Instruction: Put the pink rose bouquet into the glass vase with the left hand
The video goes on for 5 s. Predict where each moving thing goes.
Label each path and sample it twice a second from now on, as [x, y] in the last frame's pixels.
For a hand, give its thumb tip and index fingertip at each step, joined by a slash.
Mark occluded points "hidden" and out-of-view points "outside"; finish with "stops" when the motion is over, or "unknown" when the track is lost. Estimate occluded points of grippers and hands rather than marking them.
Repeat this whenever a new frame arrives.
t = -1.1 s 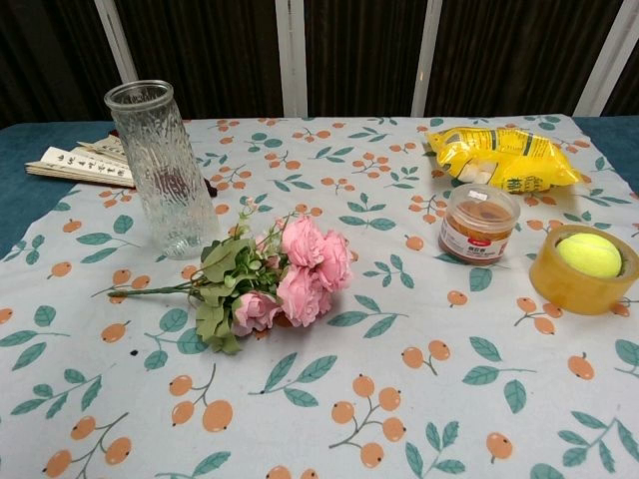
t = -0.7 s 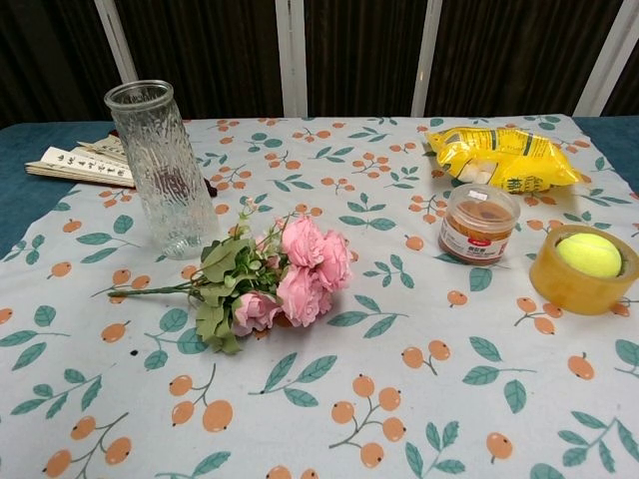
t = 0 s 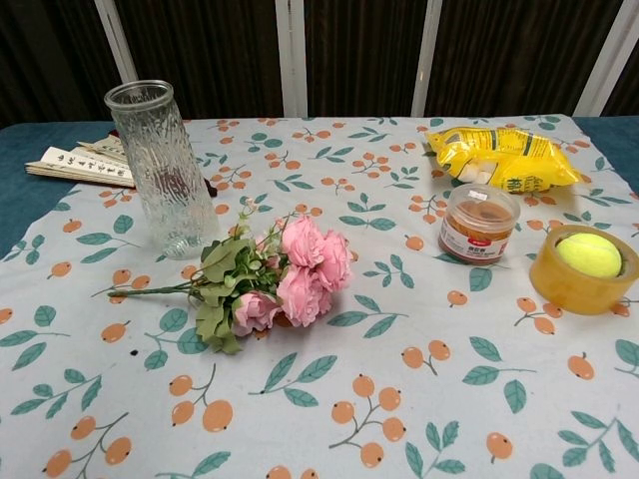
pink rose bouquet: [260, 279] [260, 279] [260, 279] [260, 279] [260, 279] [259, 279] [262, 273] [284, 217] [275, 80] [107, 20] [112, 25]
left robot hand: outside outside [84, 303]/[128, 174] [179, 311]/[218, 191] [235, 322]/[272, 209] [259, 332]/[289, 227] [267, 316]/[281, 244] [289, 244]/[302, 170] [315, 105]/[312, 26] outside outside

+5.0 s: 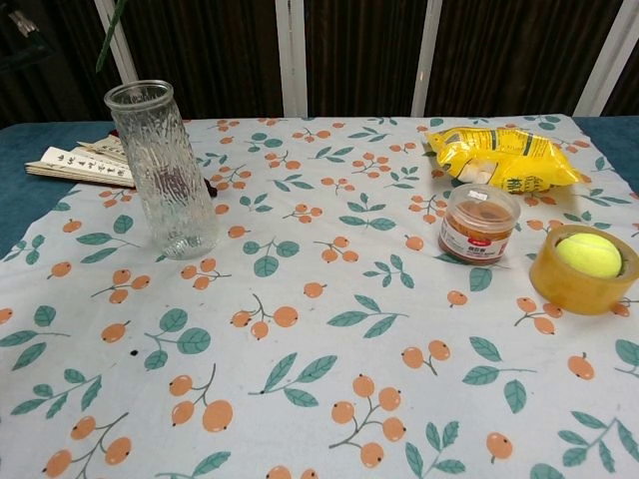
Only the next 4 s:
pink rose bouquet: [113, 26] [143, 20] [127, 22] [147, 22] [175, 23] [173, 32] [159, 50] [148, 56] [148, 56]
left robot hand: outside outside outside outside outside outside [135, 39]/[110, 4] [49, 76]/[20, 10] outside

